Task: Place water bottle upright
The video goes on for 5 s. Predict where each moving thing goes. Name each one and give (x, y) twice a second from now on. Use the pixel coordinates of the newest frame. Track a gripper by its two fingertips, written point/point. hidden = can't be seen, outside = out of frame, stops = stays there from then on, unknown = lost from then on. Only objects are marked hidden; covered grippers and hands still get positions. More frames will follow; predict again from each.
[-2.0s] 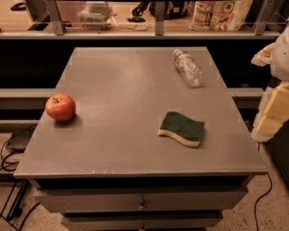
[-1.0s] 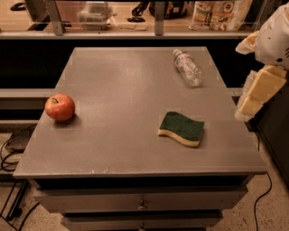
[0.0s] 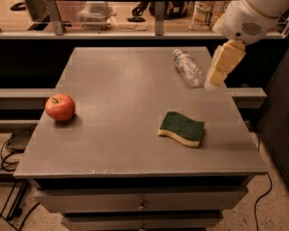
robot gripper: (210, 87)/(214, 29) (195, 73)/(209, 27) (190, 68)/(207, 26) (183, 67)/(201, 27) (174, 63)/(191, 28) (168, 61)/(190, 28) (166, 61)/(189, 30) (163, 61)/(186, 33) (162, 64)/(187, 37) (163, 66)/(188, 43) (166, 68)/(189, 51)

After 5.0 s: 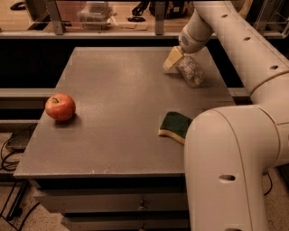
clear plastic water bottle: (189, 69) (188, 69) (187, 68) (185, 62) (185, 51) (192, 44) (199, 37) (196, 37) (192, 36) (191, 37) (196, 42)
robot gripper: (166, 68)/(189, 51) (171, 67)/(184, 56) (170, 66)/(182, 56) (167, 60)/(178, 49) (167, 51)/(177, 38) (174, 44)/(184, 30) (182, 38)/(190, 21) (178, 39)/(186, 20) (175, 40)/(182, 19) (175, 42)/(181, 19) (180, 45)/(186, 22)

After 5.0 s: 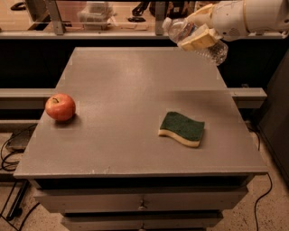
clear plastic water bottle: (196, 42) (195, 41) (196, 41) (199, 42) (200, 43) (200, 45) (202, 49) (203, 53) (203, 59) (202, 65) (201, 69)
robot gripper: (180, 45)/(186, 22) (179, 45)/(187, 21) (180, 43)/(191, 20) (184, 44)/(197, 21) (186, 44)/(200, 22) (187, 45)/(202, 24) (190, 47)/(205, 29) (192, 51)/(207, 34) (192, 56)/(208, 41) (191, 62)/(207, 48) (192, 65)/(207, 52)

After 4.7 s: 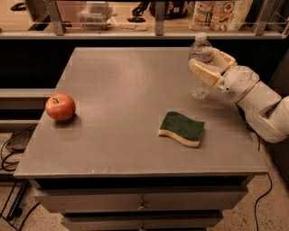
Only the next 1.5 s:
robot gripper: (191, 64)/(207, 50) (192, 66)/(208, 52) (194, 67)/(210, 54) (196, 67)/(212, 54)

